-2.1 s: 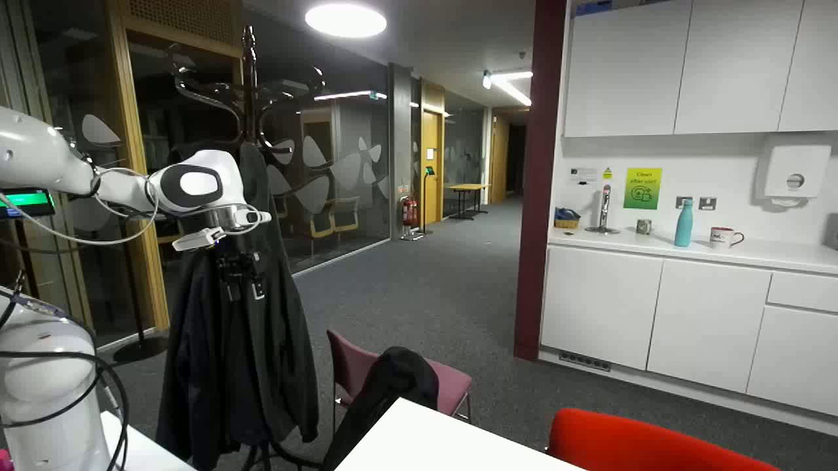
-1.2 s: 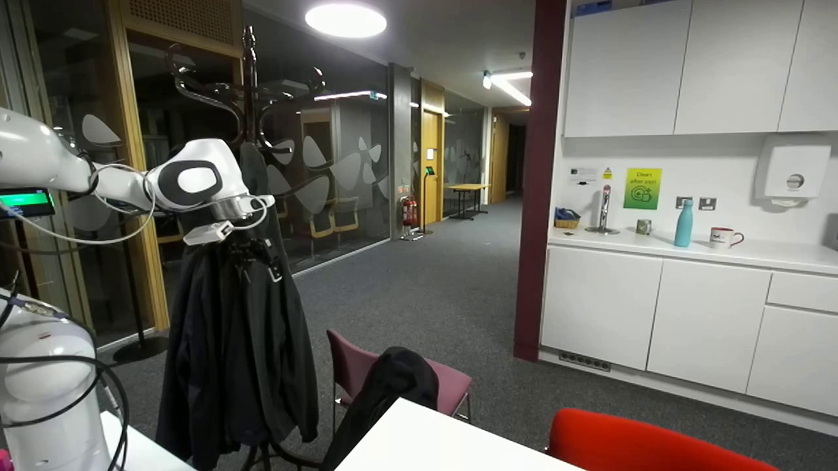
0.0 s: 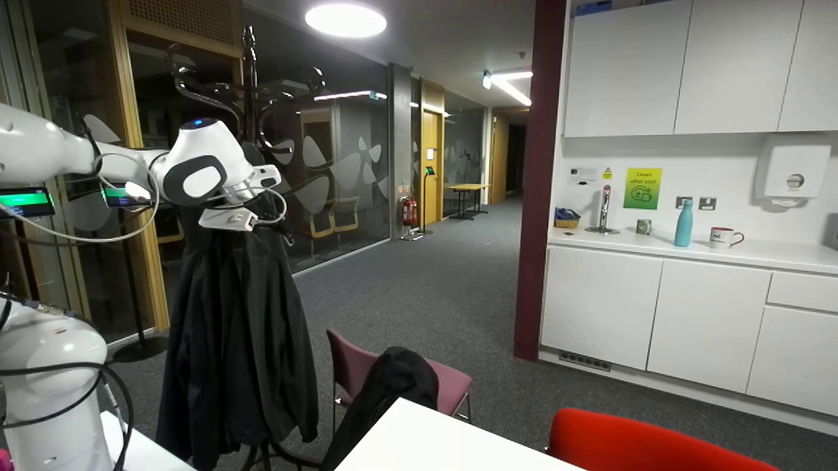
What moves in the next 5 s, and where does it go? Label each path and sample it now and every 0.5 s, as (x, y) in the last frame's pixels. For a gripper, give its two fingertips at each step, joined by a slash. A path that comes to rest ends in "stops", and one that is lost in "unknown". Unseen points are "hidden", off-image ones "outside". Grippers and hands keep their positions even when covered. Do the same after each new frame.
gripper: (293, 243)/(267, 241) (285, 225)/(256, 225) (278, 209)/(247, 211) (277, 208)/(245, 209) (277, 209)/(246, 210) (277, 199)/(247, 200) (272, 187)/(241, 187) (266, 177)/(235, 178) (265, 178)/(235, 179) (264, 179)/(233, 179) (253, 176)/(223, 179)

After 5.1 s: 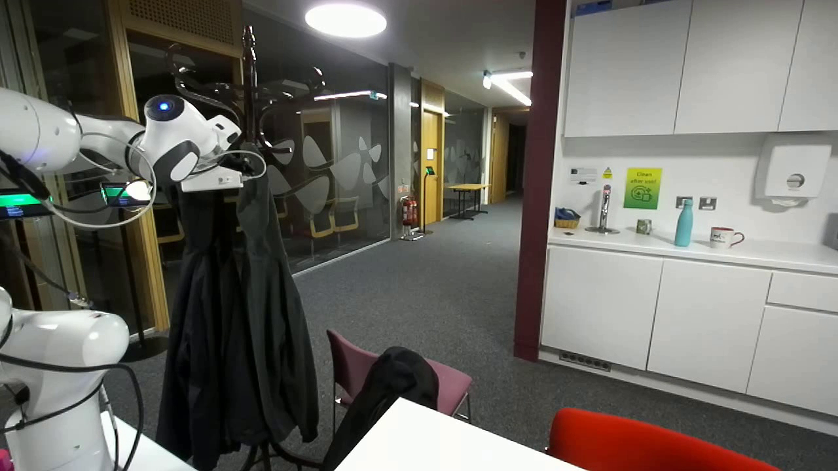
gripper: (253, 176)/(222, 178) (253, 172)/(222, 176) (258, 168)/(228, 173) (263, 169)/(232, 174) (264, 166)/(233, 171) (266, 163)/(236, 168) (267, 168)/(240, 172) (260, 166)/(249, 168) (254, 162)/(252, 163) (247, 157)/(246, 157) (243, 154)/(241, 154)

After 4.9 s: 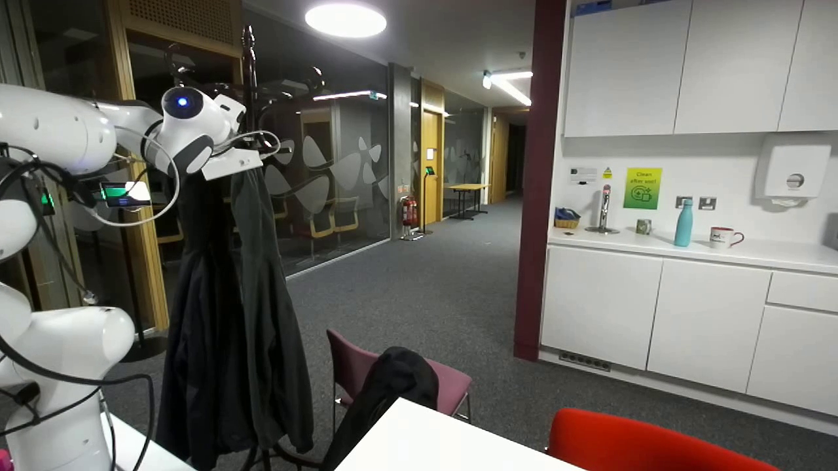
dark grey hooded jacket: (268, 315) (261, 326) (253, 334) (256, 342) (259, 346) (260, 347) (262, 348) (293, 346) (325, 351) stops
gripper: (244, 154)/(242, 155) (244, 159)/(243, 159) (247, 170)/(246, 171) (255, 200)/(253, 200) (256, 206)/(255, 207) (256, 206)/(255, 207) (268, 210)/(267, 210) (301, 203)/(299, 203) (318, 219)/(317, 219) (319, 226)/(318, 226) (318, 232)/(317, 232)

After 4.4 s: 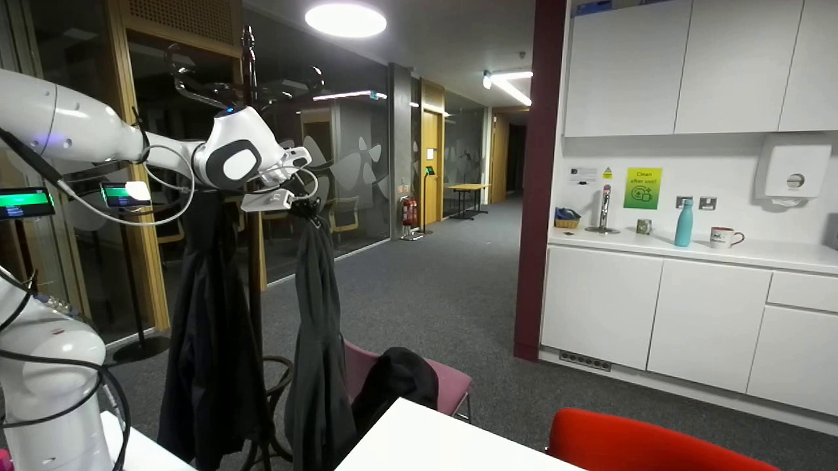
dark grey hooded jacket: (318, 356) (323, 351) (327, 346) (332, 341) (346, 338) (361, 343) (369, 353) (371, 372) (368, 399) stops
gripper: (319, 226)/(318, 226) (319, 230)/(317, 230) (322, 226)/(321, 226) (341, 198)/(340, 199) (364, 194)/(363, 195) (387, 216)/(385, 216) (396, 240)/(394, 240) (396, 251)/(392, 251) (399, 244)/(382, 247) (395, 231)/(373, 235) (376, 201)/(353, 206)

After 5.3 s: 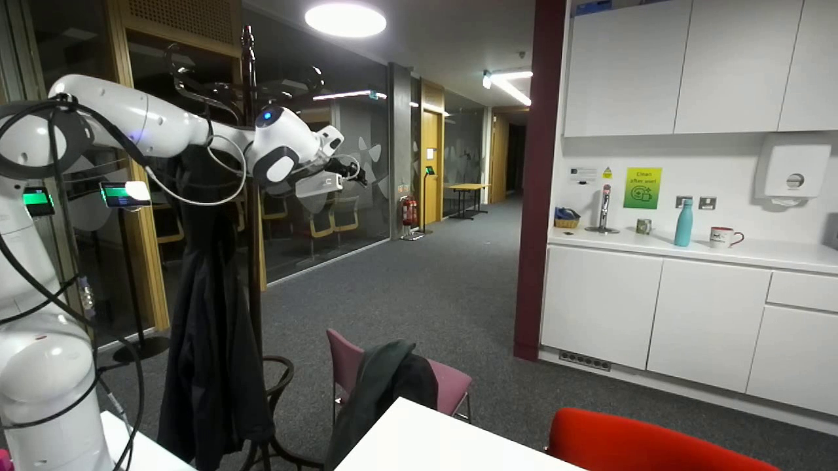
gripper: (366, 185)/(343, 190) (341, 166)/(316, 172) (327, 172)/(300, 176) (326, 174)/(299, 178) (326, 174)/(299, 178) (315, 181)/(289, 185) (291, 165)/(265, 169) (279, 150)/(253, 154) (269, 145)/(241, 147) (271, 146)/(243, 148) (264, 102)/(235, 106)

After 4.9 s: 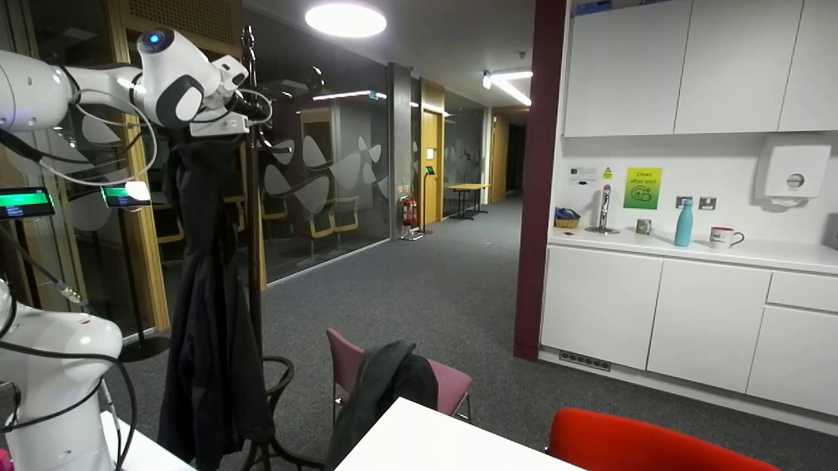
gripper: (271, 124)/(243, 127) (253, 75)/(223, 80) (255, 78)/(225, 83) (255, 78)/(225, 83) (255, 78)/(225, 83) (254, 76)/(224, 81) (256, 69)/(226, 75) (262, 64)/(233, 71) (277, 63)/(249, 71) stops

